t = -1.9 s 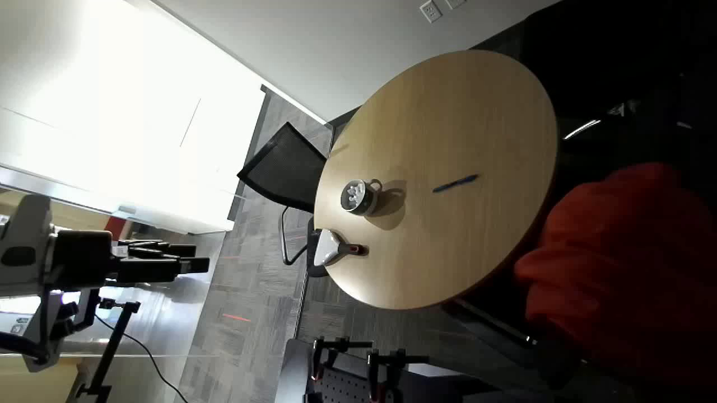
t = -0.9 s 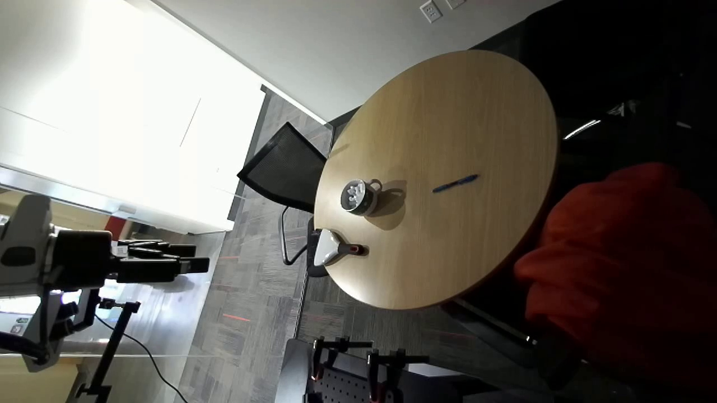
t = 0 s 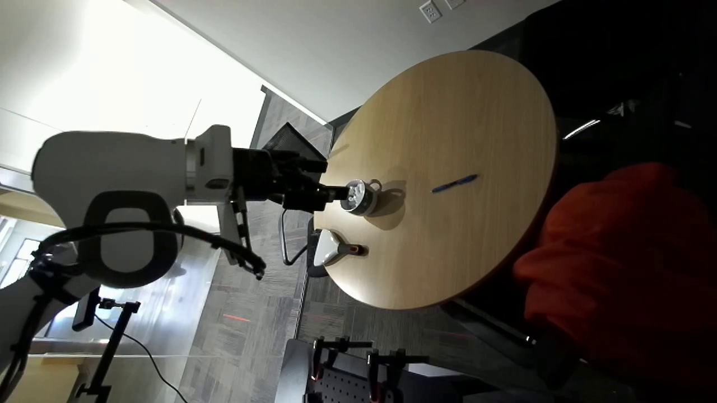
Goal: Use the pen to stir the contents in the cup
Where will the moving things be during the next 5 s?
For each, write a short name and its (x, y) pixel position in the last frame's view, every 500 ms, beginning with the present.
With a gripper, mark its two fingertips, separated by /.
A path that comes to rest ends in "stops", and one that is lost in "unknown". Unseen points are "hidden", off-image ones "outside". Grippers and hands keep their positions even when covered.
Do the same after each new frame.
gripper: (346, 190)/(326, 167) (352, 187)/(332, 164) (387, 192)/(370, 162) (429, 188)/(419, 158) (443, 189)/(433, 159) (449, 192)/(440, 163) (461, 195)/(454, 168) (469, 191)/(461, 165) (471, 189)/(463, 166) (472, 181)/(469, 171) (473, 179)/(471, 175)

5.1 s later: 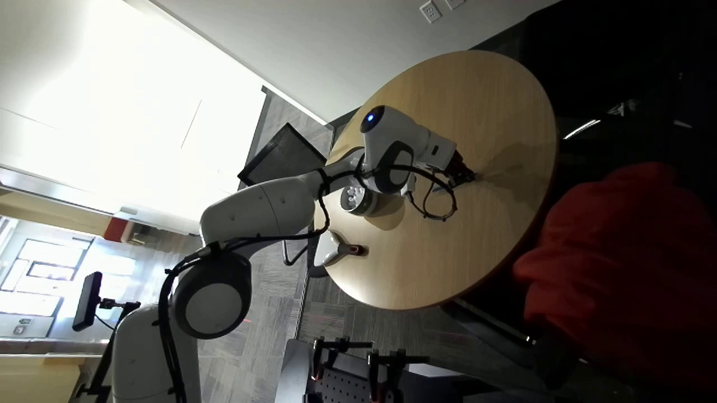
blue pen: (454, 181) (437, 157) (405, 142) (380, 140) (360, 139) (340, 139) (334, 147) (329, 155) (325, 177) (328, 179) (338, 182)
gripper: (473, 178)/(472, 174) (453, 152)/(452, 148) (417, 132)/(416, 127) (391, 128)/(390, 125) (386, 127)/(385, 124) (339, 122)/(338, 121) (327, 132)/(327, 131) (323, 139)/(323, 138) (317, 163)/(317, 161) (321, 166)/(321, 164) (331, 169)/(331, 167)

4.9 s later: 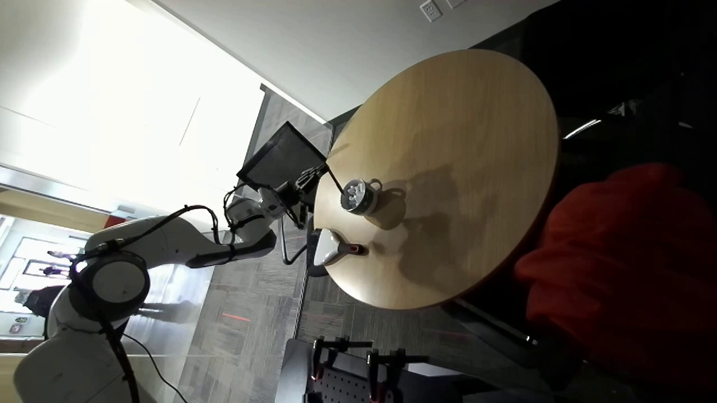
blue pen: (335, 180) (344, 186) (351, 191) (352, 190) (354, 190) (358, 188) (358, 184) (356, 181) (351, 179) (348, 183) (344, 185)
gripper: (328, 168)/(328, 166) (338, 175)/(337, 173) (343, 181)/(343, 179) (345, 180)/(345, 178) (347, 180)/(347, 178) (352, 177)/(351, 175) (352, 173)/(351, 170) (349, 169)/(348, 167) (344, 168)/(343, 166) (341, 171)/(340, 169) (338, 172)/(336, 171)

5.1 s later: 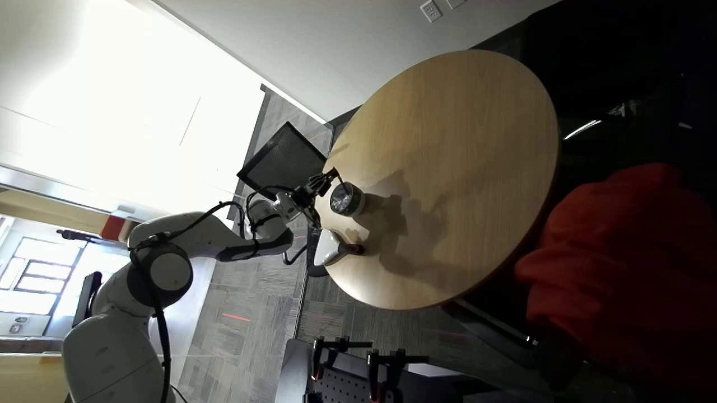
blue pen: (344, 185) (342, 186) (343, 189) (340, 186) (340, 178) (345, 165) (365, 162) (387, 167) (393, 166) (396, 165) (396, 155)
gripper: (337, 172)/(336, 171) (337, 175)/(336, 173) (338, 176)/(337, 175) (332, 173)/(332, 172) (330, 169)/(329, 167) (331, 154)/(330, 151) (368, 152)/(366, 148) (397, 163)/(395, 159) (403, 163)/(402, 158) (402, 161)/(400, 155) (396, 166)/(391, 147)

